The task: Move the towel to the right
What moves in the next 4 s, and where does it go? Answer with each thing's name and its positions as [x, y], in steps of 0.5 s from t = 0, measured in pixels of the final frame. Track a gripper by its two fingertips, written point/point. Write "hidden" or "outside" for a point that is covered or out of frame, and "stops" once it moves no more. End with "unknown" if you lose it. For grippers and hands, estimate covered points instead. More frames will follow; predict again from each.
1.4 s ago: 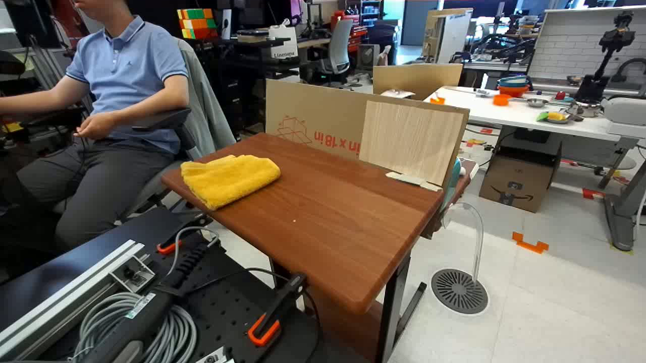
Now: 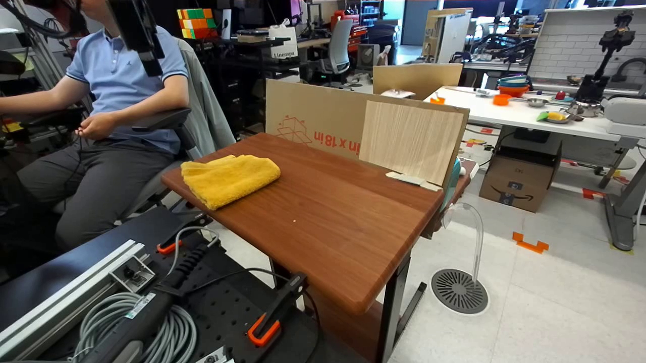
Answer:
yellow folded towel: [230, 179] [230, 179] [230, 179] [230, 179] [240, 176] [258, 171] [302, 181] [336, 193] [337, 202]
gripper: [156, 73]/[159, 58] [185, 121]/[196, 107] [188, 125]/[198, 113] [210, 172]/[226, 160] [243, 187]/[257, 167] [261, 187]/[275, 164] [299, 201]/[319, 176] [329, 216]/[357, 192] [328, 225]/[357, 202]

